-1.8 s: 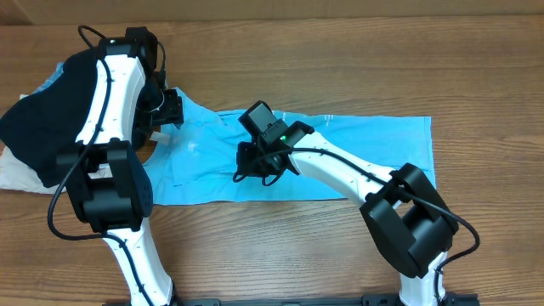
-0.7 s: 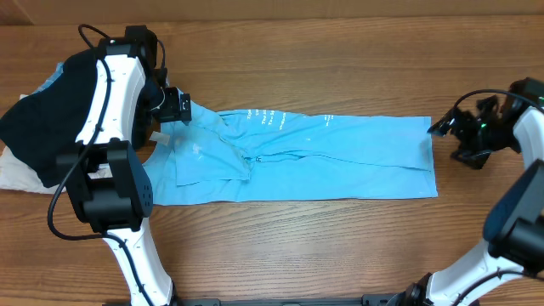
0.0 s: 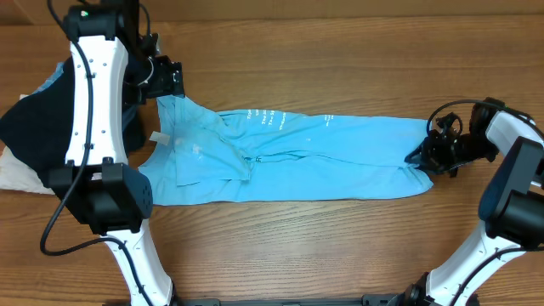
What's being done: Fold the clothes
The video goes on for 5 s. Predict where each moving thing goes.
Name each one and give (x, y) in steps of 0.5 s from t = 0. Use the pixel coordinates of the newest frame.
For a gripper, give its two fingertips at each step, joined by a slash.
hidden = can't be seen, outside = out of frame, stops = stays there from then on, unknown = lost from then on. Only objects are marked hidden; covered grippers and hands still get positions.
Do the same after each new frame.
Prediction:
light blue t-shirt: (281, 156) (327, 155) (290, 156) (288, 156) (288, 156) (288, 156) (288, 156) (288, 156) (288, 156) (290, 156) (266, 158)
robot's left gripper: (147, 103)/(184, 95) (137, 86)/(178, 78) (137, 86)/(178, 78) (136, 86)/(180, 78) (135, 85)/(180, 76) (135, 85)/(180, 76) (135, 86)/(180, 77) (145, 104)/(187, 96) (191, 153)/(222, 141) (224, 153)/(238, 149) (204, 169)/(205, 169)
robot's right gripper: (406, 162)/(408, 165) (468, 138)/(468, 138) (335, 135)/(337, 135) (311, 137)/(329, 138) (325, 163)/(327, 163) (341, 147)/(346, 148) (309, 121)/(310, 122) (326, 113)/(327, 115) (362, 126)/(373, 138) stops

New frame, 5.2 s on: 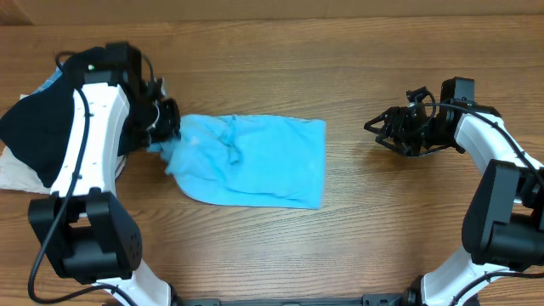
light blue t-shirt: (249, 160) (266, 159) (264, 160) (264, 159) (261, 158) (258, 156) (259, 156) (264, 153) (267, 154) (277, 164) (284, 175)
robot's left gripper: (178, 136)/(178, 136) (286, 144)/(286, 144) (257, 127)/(293, 130) (238, 141)/(251, 142) (232, 144)/(238, 144) (221, 125)/(236, 123) (198, 94)/(222, 90) (194, 104)/(224, 103) (243, 143)/(243, 143) (281, 185)/(281, 185) (303, 195)/(303, 195)
robot's right gripper: (365, 128)/(376, 139) (365, 128)/(376, 140) (360, 132)/(370, 142) (299, 136)/(303, 137) (267, 139)/(272, 140) (248, 155)/(266, 152) (278, 148)/(278, 148) (323, 122)/(350, 129) (330, 133)/(357, 141) (342, 133)/(367, 141) (348, 131)/(373, 140)

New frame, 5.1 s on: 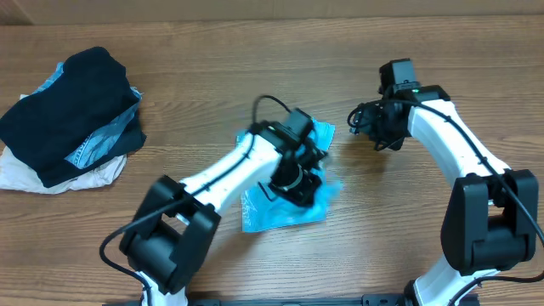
light blue t-shirt: (286, 177) (291, 178) (291, 178) (300, 177) (308, 176) (317, 176) (288, 149) (174, 101) (70, 92) (51, 105) (49, 106)
robot's left gripper: (312, 205)/(313, 205) (239, 171)/(270, 171) (242, 191)/(273, 178) (270, 196)/(286, 185) (272, 196)/(294, 176) (278, 199)/(294, 186) (284, 188)/(285, 187) (137, 67)/(139, 67) (50, 106)/(52, 105) (10, 144)/(40, 115) outside/(24, 73)
robot's right gripper: (354, 129)/(379, 139) (358, 130)/(384, 143) (354, 132)/(380, 144) (340, 146)/(347, 149) (314, 170)/(316, 170) (314, 179)/(316, 180) (321, 187)/(321, 187) (340, 128)/(342, 128) (341, 132)/(342, 132) (341, 134)/(343, 135) (342, 129)/(350, 131)

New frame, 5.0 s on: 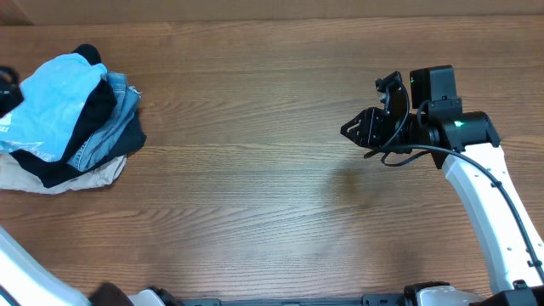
robot's left gripper: outside/(14, 76) (123, 141)/(183, 149) (113, 166)/(176, 171) (118, 161)/(180, 166) (119, 161)/(180, 166) (119, 161)/(180, 165) (119, 161)/(180, 166) (119, 161)/(180, 166) (117, 124)/(178, 121) (84, 186)/(123, 155) (119, 197)/(158, 180)
robot's right gripper: (342, 131)/(349, 133) (368, 114)/(411, 109) (379, 132)/(425, 134) (373, 105)/(418, 107) (395, 100)/(446, 101) (440, 195)/(499, 194) (403, 168)/(448, 174) (387, 173)/(432, 172) stops

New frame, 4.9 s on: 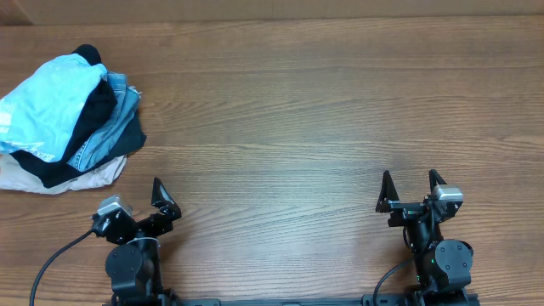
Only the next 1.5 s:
robot's left gripper: (118, 199)/(156, 180) (130, 193)/(170, 180) (164, 188)/(201, 187) (202, 196)/(231, 207)

